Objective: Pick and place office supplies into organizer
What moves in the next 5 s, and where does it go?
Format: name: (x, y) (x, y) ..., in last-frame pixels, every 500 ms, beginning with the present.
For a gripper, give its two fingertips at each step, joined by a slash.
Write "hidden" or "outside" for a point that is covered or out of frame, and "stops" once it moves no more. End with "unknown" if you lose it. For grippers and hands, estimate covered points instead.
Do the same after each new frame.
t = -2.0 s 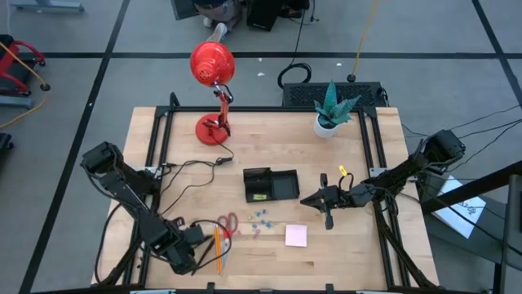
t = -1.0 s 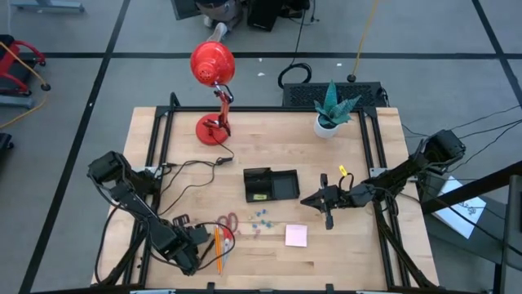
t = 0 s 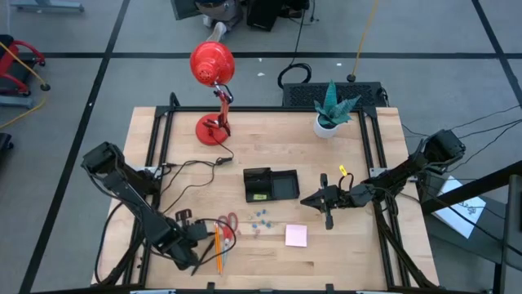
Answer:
black pen: (194, 244) (220, 212) (241, 184) (247, 169) (254, 168) (265, 169) (262, 171) (259, 173) (257, 174) stops
robot's left gripper: (199, 237)/(199, 238) (228, 211)/(228, 213) (256, 179)/(256, 180) (257, 162)/(257, 163) (256, 170)/(256, 171) (264, 171)/(264, 172) (261, 173)/(261, 175) (259, 177)/(259, 178) (261, 178)/(261, 179) (261, 177)/(261, 180) (255, 168)/(254, 170)

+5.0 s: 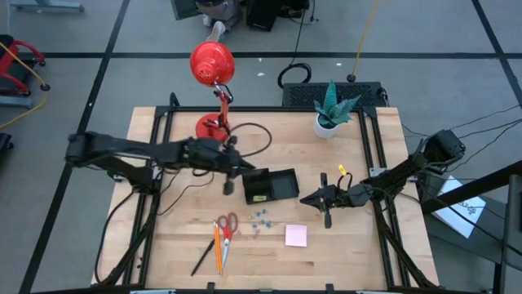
black pen: (203, 256) (203, 256) (203, 256) (203, 256) (203, 256) (197, 256) (200, 252) (206, 247) (244, 218) (264, 185) (261, 170)
robot's left gripper: (255, 168)/(254, 170) (208, 204)/(208, 204) (208, 243)/(209, 246) (205, 241)/(211, 252) (203, 241)/(207, 250) (196, 243)/(199, 249) (198, 243)/(198, 244) (217, 237)/(217, 239) (249, 213)/(249, 215) (268, 183)/(268, 185) (263, 172)/(263, 173)

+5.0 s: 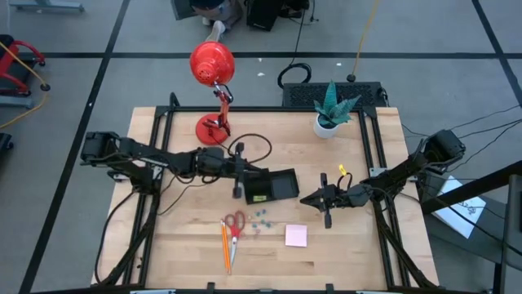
robot's left gripper: (263, 172)/(263, 173) (266, 176)/(266, 177) (262, 174)/(262, 176) (260, 177)/(260, 178) (260, 176)/(261, 181) (262, 176)/(262, 181) (235, 175)/(234, 182) (216, 213)/(216, 213) (212, 202)/(212, 202) stops
robot's right gripper: (300, 201)/(300, 201) (300, 201)/(300, 200) (300, 201)/(300, 200) (300, 201)/(300, 200) (300, 201)/(300, 200) (300, 201)/(300, 200) (300, 201)/(300, 201) (300, 201)/(300, 201) (295, 203)/(295, 201) (262, 223)/(263, 212) (241, 222)/(245, 215)

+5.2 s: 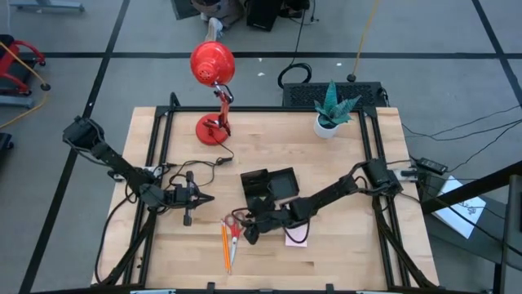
orange pencil: (224, 246) (224, 246) (224, 246) (224, 246) (224, 246) (224, 246) (221, 246) (215, 247) stops
robot's left gripper: (214, 199)/(214, 199) (214, 198)/(214, 200) (214, 198)/(214, 200) (215, 215)/(214, 218) (220, 221)/(219, 223) (234, 223)/(228, 228) (238, 213)/(228, 215) (244, 222)/(237, 223) (241, 223)/(233, 222) (235, 224)/(230, 223) (233, 224)/(231, 224)
robot's right gripper: (241, 223)/(245, 216) (242, 222)/(246, 216) (241, 225)/(245, 218) (241, 233)/(242, 224) (263, 218)/(263, 217) (273, 213)/(273, 213) stops

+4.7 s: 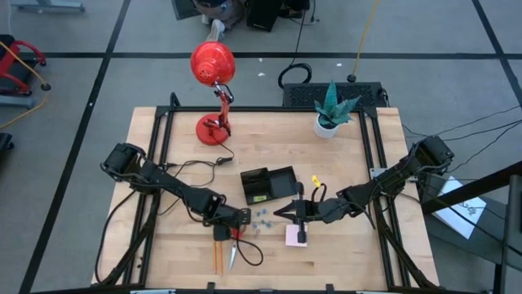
red-handled scissors: (235, 237) (234, 237) (233, 234) (233, 232) (232, 232) (232, 232) (232, 232) (232, 232) (239, 232) (239, 225) (242, 216)
robot's left gripper: (234, 224)/(230, 224) (235, 223)/(233, 223) (235, 219)/(235, 219) (234, 218)/(234, 218) (239, 219)/(232, 218) (240, 218)/(232, 217) (240, 219)/(233, 218) (239, 220)/(233, 219) (242, 216)/(240, 216) (244, 213)/(241, 213) (246, 199)/(244, 199)

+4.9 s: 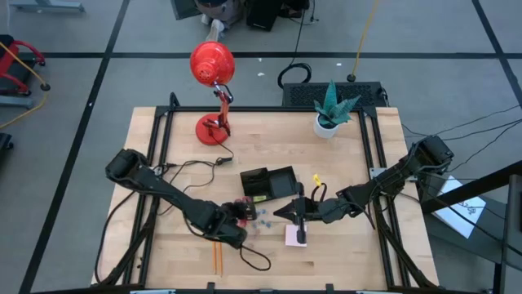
red-handled scissors: (240, 219) (253, 206) (266, 193) (274, 188) (279, 190) (283, 191) (285, 191) (285, 192) (285, 193) (284, 192) (282, 191)
robot's left gripper: (246, 204)/(243, 204) (247, 187)/(245, 187) (249, 187)/(249, 187) (249, 189)/(249, 189) (249, 189)/(249, 189) (237, 209)/(237, 209) (216, 211)/(216, 211) (216, 194)/(216, 194) stops
robot's right gripper: (274, 213)/(274, 213) (267, 208)/(269, 197) (260, 204)/(263, 192) (261, 201)/(265, 188) (261, 201)/(265, 188) (263, 208)/(265, 194) (264, 210)/(266, 195) (267, 203)/(271, 189) (286, 205)/(294, 195) (286, 210)/(295, 202) (286, 206)/(297, 199)

